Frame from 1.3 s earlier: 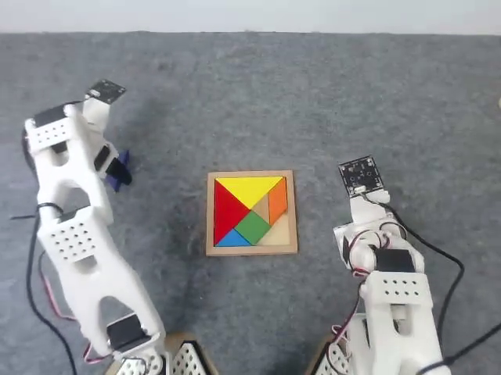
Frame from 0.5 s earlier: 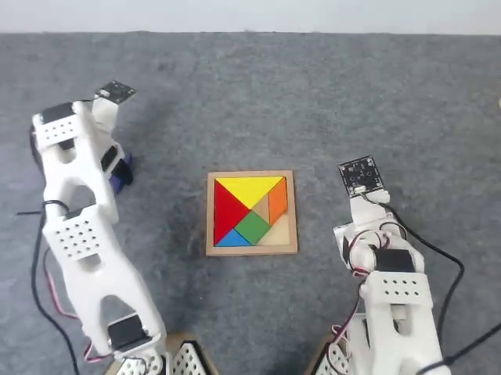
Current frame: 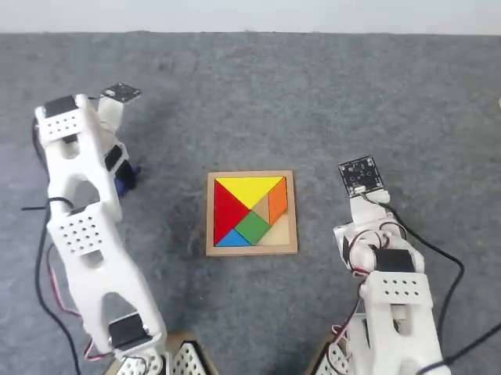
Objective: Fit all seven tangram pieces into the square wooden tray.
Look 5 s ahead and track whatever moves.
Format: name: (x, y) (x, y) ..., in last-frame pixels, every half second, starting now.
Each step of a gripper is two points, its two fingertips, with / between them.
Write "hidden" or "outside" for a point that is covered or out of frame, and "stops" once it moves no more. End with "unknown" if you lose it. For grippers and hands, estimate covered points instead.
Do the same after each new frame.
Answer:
purple triangle piece: (124, 175) (180, 196) (237, 216) (282, 233) (283, 234) (284, 236) (284, 237) (284, 237) (287, 225) stops
left gripper: (132, 185)/(117, 170) (182, 205)/(174, 188) (233, 225)/(231, 207) (273, 240)/(276, 221) (271, 232)/(271, 215) (268, 224)/(267, 208) (267, 223)/(264, 208) (267, 233)/(264, 217) (268, 210)/(263, 196) (275, 211)/(268, 196) (283, 220)/(275, 204)
right gripper: (349, 234)/(362, 231) (352, 235)/(364, 232) (355, 235)/(367, 233) (357, 236)/(369, 234) (357, 236)/(369, 234) (357, 236)/(369, 234) (357, 236)/(369, 234) (357, 236)/(369, 234) (357, 236)/(369, 234) (362, 234)/(375, 233) (369, 232)/(382, 231)

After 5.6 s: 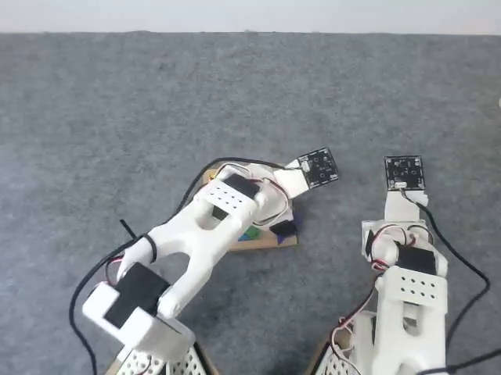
purple triangle piece: (286, 223) (283, 222) (280, 220) (279, 220) (279, 220) (279, 220) (279, 221) (275, 226) stops
left gripper: (294, 231)/(283, 213) (284, 229)/(276, 212) (274, 226)/(268, 211) (276, 222)/(269, 207) (281, 216)/(273, 202) (282, 212)/(275, 199) (289, 200)/(281, 187) (271, 198)/(262, 186) (237, 188)/(227, 179) (187, 205)/(175, 199) (163, 229)/(151, 226)
right gripper: (377, 230)/(391, 230) (377, 230)/(391, 230) (377, 230)/(391, 230) (377, 230)/(391, 230) (377, 230)/(391, 230) (377, 230)/(391, 230) (377, 230)/(390, 230) (377, 230)/(390, 230) (377, 230)/(390, 230) (379, 231)/(393, 231) (375, 246)/(388, 245)

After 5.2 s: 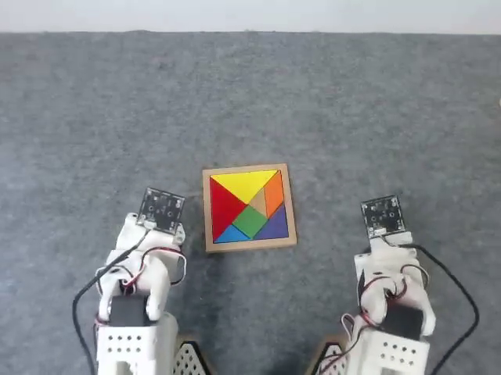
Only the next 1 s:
right gripper: (371, 256)/(384, 254) (376, 264)/(389, 262) (377, 266)/(390, 264)

